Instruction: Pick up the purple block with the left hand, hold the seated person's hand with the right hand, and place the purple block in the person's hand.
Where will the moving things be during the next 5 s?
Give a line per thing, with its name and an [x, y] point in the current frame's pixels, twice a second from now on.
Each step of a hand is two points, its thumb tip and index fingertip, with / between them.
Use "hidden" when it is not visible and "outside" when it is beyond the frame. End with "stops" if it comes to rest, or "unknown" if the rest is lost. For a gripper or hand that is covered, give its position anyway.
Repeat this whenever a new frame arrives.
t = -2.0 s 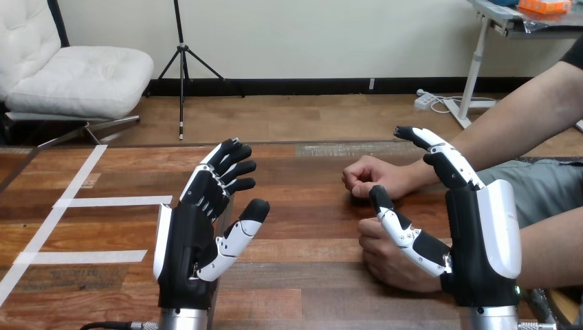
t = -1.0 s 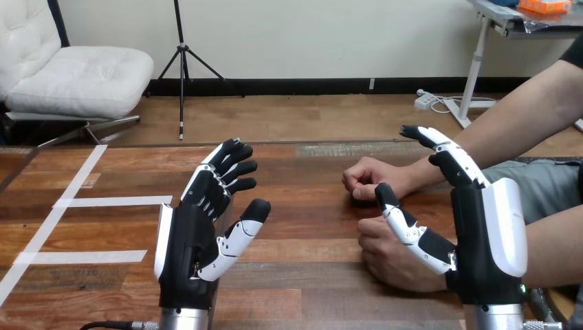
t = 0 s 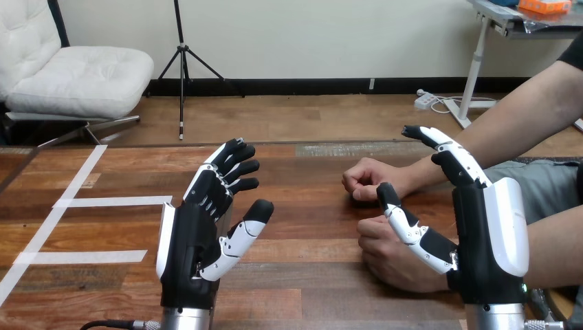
left robot hand: [268, 203]/[241, 140] [275, 206]/[245, 137] [283, 209]/[248, 134] [277, 208]/[239, 127] [263, 205]/[222, 118] [249, 202]/[205, 108] [244, 211]/[203, 120] [239, 221]/[204, 135] [243, 236]/[217, 153] [248, 247]/[228, 169] [243, 245]/[221, 170]

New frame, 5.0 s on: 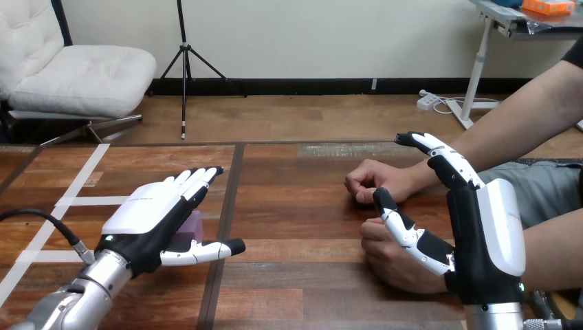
left robot hand: [243, 245]/[221, 170] [241, 248]/[219, 172] [237, 253]/[215, 176] [233, 257]/[211, 180] [229, 259]/[207, 184] [225, 264]/[201, 192] [223, 270]/[200, 201] [223, 267]/[200, 200] [228, 265]/[202, 199] [230, 264]/[206, 198] [227, 256]/[204, 193]

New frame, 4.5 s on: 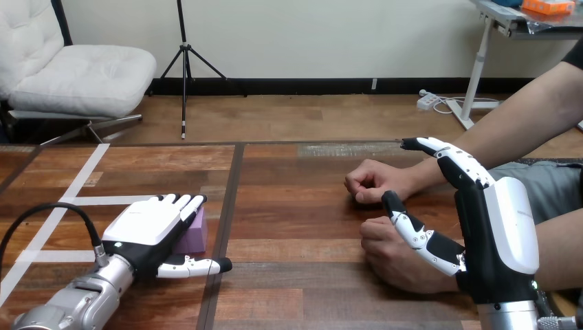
left robot hand: [230, 264]/[206, 198] [227, 256]/[204, 193] [223, 247]/[203, 187] [217, 241]/[199, 186] [206, 249]/[190, 198] [202, 252]/[185, 203] [203, 252]/[185, 202] [203, 252]/[184, 203] [202, 253]/[183, 204] [200, 253]/[183, 205] [197, 252]/[182, 206]

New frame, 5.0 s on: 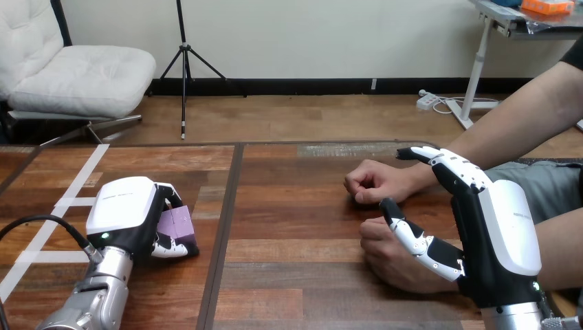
purple block: [176, 228] [180, 228] [183, 229] [186, 228] [188, 227] stops
left robot hand: [197, 252]/[182, 206] [199, 251]/[186, 206] [202, 250]/[190, 206] [204, 248]/[190, 205] [207, 246]/[188, 205] [212, 243]/[188, 200] [216, 240]/[188, 196] [216, 240]/[188, 196] [214, 242]/[189, 200] stops

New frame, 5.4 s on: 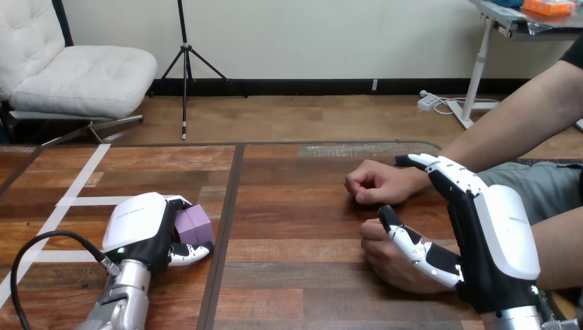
purple block: [192, 227] [194, 226] [195, 226] [196, 226] [196, 226] [197, 226] [206, 227] [212, 225] [216, 225] [220, 225] [223, 226]
left robot hand: [213, 245]/[192, 206] [213, 245]/[194, 205] [214, 246]/[196, 206] [215, 247]/[197, 206] [215, 247]/[197, 206] [217, 247]/[198, 206] [228, 247]/[207, 206] [237, 241]/[210, 205] [242, 240]/[213, 206] [246, 241]/[217, 206] [250, 242]/[220, 207]

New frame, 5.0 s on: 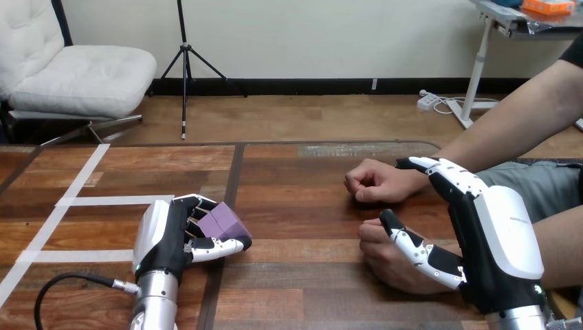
purple block: [223, 226] [224, 226] [224, 226] [225, 226] [226, 227] [228, 227] [230, 228] [232, 228] [238, 224] [243, 220] [247, 217]
left robot hand: [250, 242]/[220, 207] [250, 242]/[221, 207] [251, 242]/[221, 207] [251, 242]/[222, 207] [252, 242]/[223, 207] [254, 242]/[225, 207] [256, 242]/[227, 208] [258, 242]/[229, 208] [264, 239]/[234, 203] [270, 235]/[240, 198] [272, 232]/[242, 194]
right robot hand: [384, 211]/[396, 163] [382, 216]/[395, 164] [381, 221]/[394, 164] [386, 232]/[401, 169] [404, 254]/[422, 178] [413, 265]/[427, 185] [422, 276]/[433, 192] [431, 287]/[438, 200] [440, 291]/[438, 204] [450, 295]/[437, 209] [470, 302]/[448, 219]

